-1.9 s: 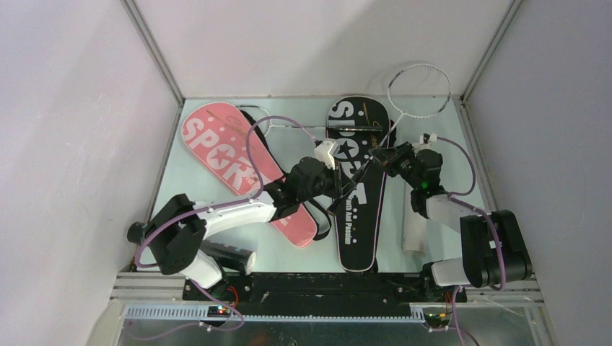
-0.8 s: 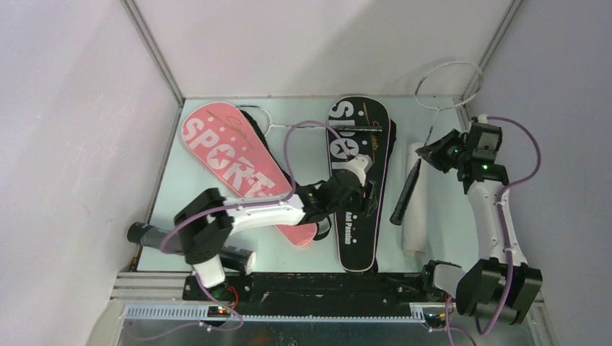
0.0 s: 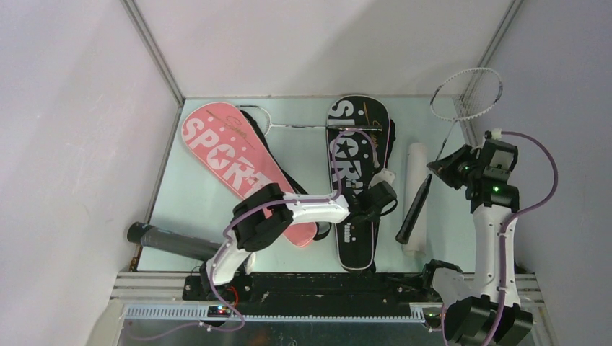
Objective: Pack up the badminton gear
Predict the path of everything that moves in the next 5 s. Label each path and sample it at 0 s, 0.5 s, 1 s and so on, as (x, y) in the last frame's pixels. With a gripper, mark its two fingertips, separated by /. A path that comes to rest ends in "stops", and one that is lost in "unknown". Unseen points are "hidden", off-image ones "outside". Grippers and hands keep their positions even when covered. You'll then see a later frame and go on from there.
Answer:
white badminton racket: (449, 148) (432, 167) (413, 185) (406, 195) (399, 203) (384, 209) (368, 214) (363, 198) (359, 184) (356, 182) (353, 181)
black racket bag: (359, 175) (354, 173) (350, 172) (349, 173) (350, 172) (351, 174) (351, 175) (349, 175) (348, 175) (345, 173) (344, 172)
robot's left gripper: (373, 209)/(373, 209) (358, 193)/(358, 193) (355, 191)/(355, 191) (356, 190)/(356, 190) (357, 190)/(357, 190) (359, 195)/(359, 195) (362, 195)/(362, 195) (362, 204)/(362, 204) (366, 208)/(367, 208) (337, 224)/(352, 230) (348, 231)/(348, 231)
robot's right gripper: (430, 165)/(430, 166) (408, 187)/(408, 187) (404, 202)/(405, 202) (400, 216)/(401, 216) (392, 218)/(393, 219) (378, 227)/(378, 227) (368, 221)/(368, 222) (362, 195)/(362, 195) (354, 183)/(354, 183) (351, 181)/(351, 181) (348, 179)/(348, 180)

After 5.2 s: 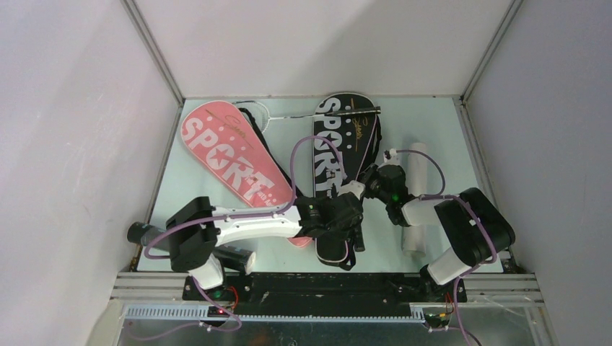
robot's left gripper: (348, 231)/(348, 231) (350, 228)/(350, 228) (352, 228)/(352, 228) (352, 231)/(363, 233) (321, 218)/(340, 220) (303, 229)/(320, 231) (311, 236)/(321, 237) (319, 241)/(328, 242) (311, 219)/(327, 219) (278, 147)/(289, 136) (287, 131)/(292, 119)
robot's right gripper: (348, 179)/(348, 179) (347, 177)/(347, 177) (344, 179)/(344, 180) (351, 176)/(360, 184) (356, 186)/(369, 193) (334, 223)/(347, 226) (334, 233)/(345, 237) (333, 231)/(339, 234) (347, 223)/(359, 227) (359, 209)/(372, 211) (358, 209)/(371, 210)

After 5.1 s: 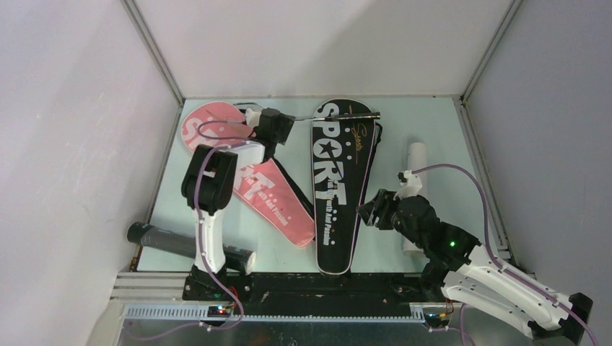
white badminton racket: (293, 119) (293, 119) (292, 116) (293, 96) (299, 95) (316, 121) (333, 147) (340, 153) (394, 154) (416, 174) (417, 179)
robot's left gripper: (288, 130)/(293, 117) (293, 127)/(295, 116) (294, 113)/(294, 113) (301, 93)/(301, 93) (308, 111)/(308, 111) (334, 158)/(334, 158) (339, 165)/(339, 165) (341, 165)/(342, 164) (334, 187)/(345, 188) (348, 195)/(364, 199) (350, 196)/(363, 199)
robot's right gripper: (358, 208)/(372, 208) (366, 200)/(379, 202) (367, 200)/(380, 201) (363, 201)/(380, 202) (369, 177)/(384, 175) (350, 186)/(359, 185) (338, 187)/(344, 187) (338, 192)/(338, 192) (374, 185)/(374, 185) (395, 202)/(395, 202) (395, 206)/(395, 206)

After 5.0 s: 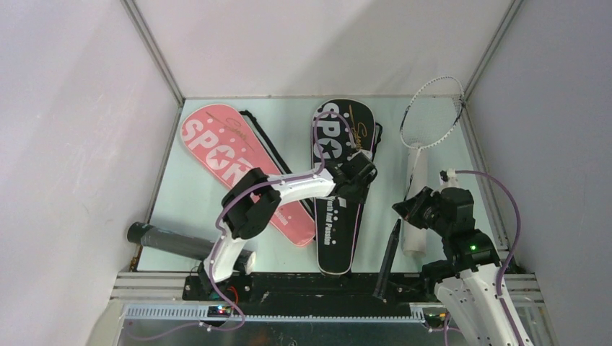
white badminton racket: (417, 179) (411, 181) (394, 197) (405, 195) (409, 196) (401, 200) (381, 210) (362, 217) (352, 214) (348, 213) (344, 214)
black racket bag: (340, 178) (332, 167) (333, 167) (333, 167) (333, 167) (332, 167) (330, 170) (329, 173) (329, 175) stops
robot's left gripper: (350, 196)/(362, 199) (345, 173)/(345, 173) (344, 157)/(347, 158) (352, 183)/(363, 186) (354, 190)/(355, 190) (354, 181)/(354, 181) (349, 180)/(349, 180) (345, 182)/(345, 182) (342, 184)/(342, 184) (335, 188)/(342, 190) (335, 198)/(335, 198)
robot's right gripper: (395, 206)/(395, 206) (391, 205)/(391, 205) (382, 219)/(382, 219) (390, 222)/(390, 222) (392, 221)/(392, 221) (389, 222)/(389, 222) (371, 233)/(371, 233) (353, 239)/(353, 239) (344, 230)/(344, 230) (341, 227)/(341, 227) (337, 229)/(337, 229)

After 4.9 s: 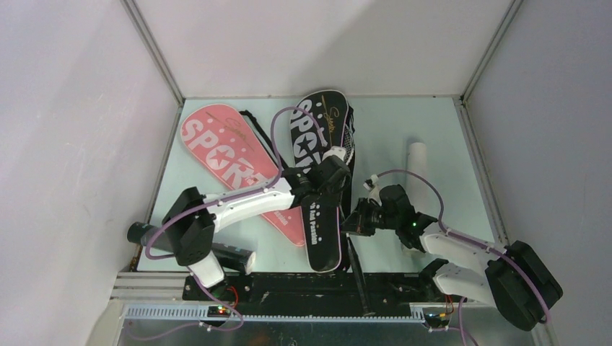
white badminton racket: (344, 214) (344, 214) (350, 218) (354, 204) hidden hidden hidden hidden hidden hidden hidden
black racket bag: (324, 174) (324, 174) (333, 180) (345, 184) (351, 181) (352, 180) (346, 187) stops
robot's left gripper: (332, 196)/(340, 198) (336, 196)/(336, 196) (342, 198)/(342, 198) (349, 205)/(349, 205) (355, 213)/(355, 213) (355, 207)/(355, 207) (346, 203)/(354, 202) (332, 203)/(342, 203) (328, 212)/(338, 213) (326, 207)/(337, 209) (315, 185)/(329, 187)
robot's right gripper: (337, 229)/(337, 229) (337, 229)/(337, 229) (344, 231)/(344, 231) (344, 215)/(344, 215) (341, 199)/(341, 199) (339, 193)/(339, 193) (342, 192)/(352, 196) (365, 187)/(381, 194) (367, 168)/(382, 175) (362, 182)/(376, 188) (361, 179)/(361, 179)

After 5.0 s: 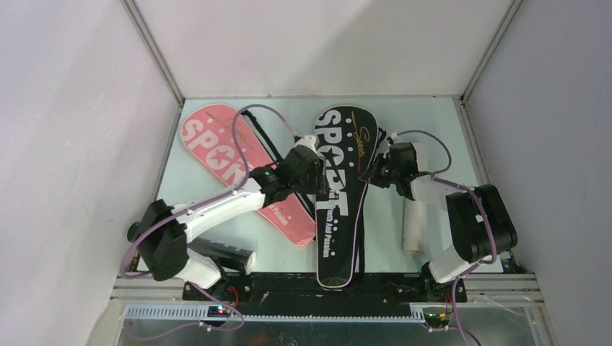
black racket bag: (343, 189) (337, 153) (290, 129) (292, 156) (290, 165) (293, 167) (296, 169) (298, 171) stops
robot's left gripper: (312, 183)/(327, 184) (238, 149)/(264, 139) (193, 149)/(214, 130) (174, 154)/(186, 129) (186, 165)/(193, 142) (190, 160)/(195, 145) (194, 151)/(195, 149) (197, 149)/(197, 149) (198, 151)/(198, 151) stops
robot's right gripper: (361, 177)/(361, 177) (337, 140)/(337, 140) (308, 120)/(308, 120) (297, 151)/(297, 151) (290, 167)/(290, 167) (291, 171)/(291, 171) (291, 176)/(291, 176) (285, 177)/(290, 165) (280, 173)/(285, 161) (278, 171)/(282, 164) (278, 179)/(278, 179)

